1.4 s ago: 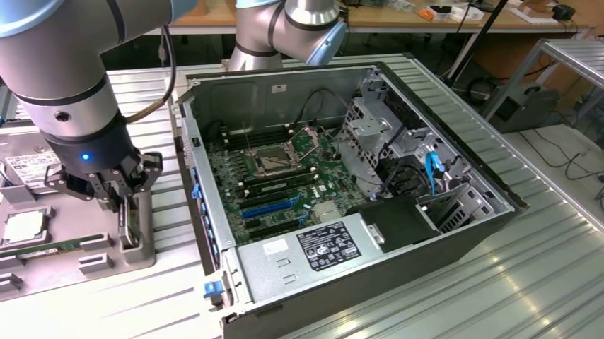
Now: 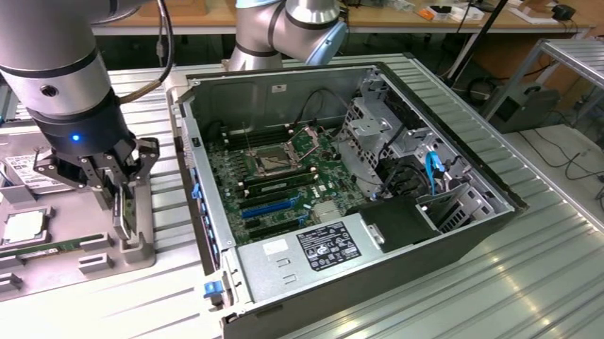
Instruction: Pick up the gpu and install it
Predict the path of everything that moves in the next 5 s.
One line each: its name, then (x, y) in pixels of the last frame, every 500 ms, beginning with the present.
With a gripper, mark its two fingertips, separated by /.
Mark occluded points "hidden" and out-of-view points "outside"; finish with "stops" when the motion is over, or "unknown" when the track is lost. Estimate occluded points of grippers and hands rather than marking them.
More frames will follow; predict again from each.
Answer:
graphics card: (125, 201) (122, 195) (119, 188) (116, 182) (114, 177) (112, 170) (110, 164) (107, 158) (104, 151) (101, 144) (98, 136)
gripper: (127, 193)/(114, 195) (126, 188)/(112, 191) (123, 182)/(109, 184) (121, 176)/(106, 178) (119, 172)/(104, 174) (116, 165)/(101, 167) (114, 158)/(98, 160) (112, 153)/(96, 155) (109, 147)/(93, 149) (107, 142)/(90, 144) (105, 136)/(88, 138)

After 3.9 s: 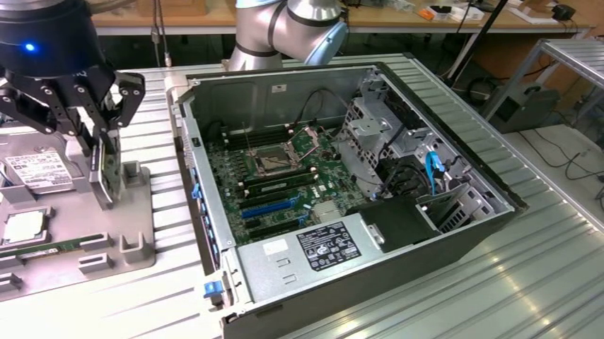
graphics card: (105, 153) (102, 145) (99, 137) (96, 130) (92, 122) (91, 117) (88, 111) (89, 109) (92, 108) (100, 107) (109, 106)
gripper: (109, 148)/(93, 150) (107, 143)/(91, 144) (105, 137)/(88, 139) (100, 125)/(83, 127) (97, 116)/(78, 117) (94, 108)/(75, 109) (91, 102)/(72, 103) (91, 102)/(72, 103) (97, 101)/(78, 102) (106, 100)/(87, 101) (114, 99)/(96, 101)

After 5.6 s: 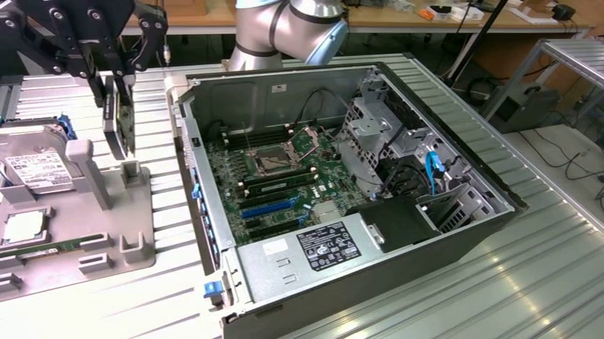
graphics card: (119, 105) (127, 104) (136, 103) (144, 102) (152, 101) (159, 101) (167, 100) (175, 99) (182, 99) (190, 98) (200, 97)
gripper: (124, 98)/(106, 100) (133, 97)/(116, 99) (141, 97)/(123, 98) (147, 96)/(130, 97) (156, 95)/(139, 96) (163, 95)/(146, 96) (173, 94)/(157, 95) (180, 93)/(164, 94) (190, 92)/(174, 93) (198, 91)/(183, 92) (206, 90)/(191, 91)

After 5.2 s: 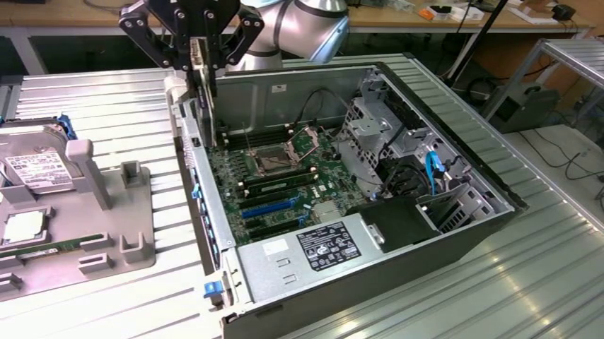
graphics card: (204, 97) (214, 96) (224, 95) (232, 94) (239, 94) (246, 93) (253, 92) (260, 91) (265, 91) (273, 89) (279, 88)
gripper: (210, 90)/(195, 91) (216, 89)/(201, 90) (229, 88)/(215, 89) (237, 87)/(222, 88) (244, 87)/(230, 87) (252, 86)/(238, 87) (258, 85)/(245, 86) (264, 85)/(251, 86) (271, 84)/(258, 85) (277, 83)/(265, 84) (286, 83)/(273, 83)

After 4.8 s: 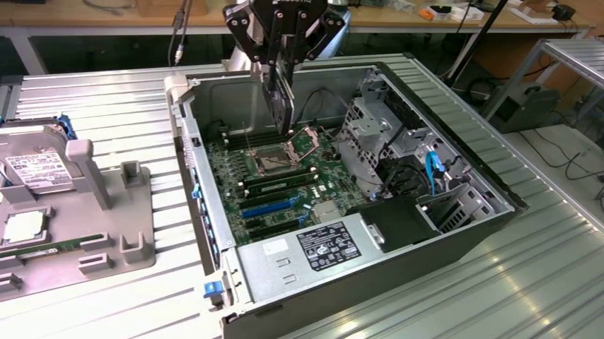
graphics card: (277, 89) (282, 88) (286, 87) (288, 87) stops
gripper: (282, 83)/(269, 84) (289, 82)/(276, 83) (295, 82)/(283, 82) (300, 81)/(288, 82) stops

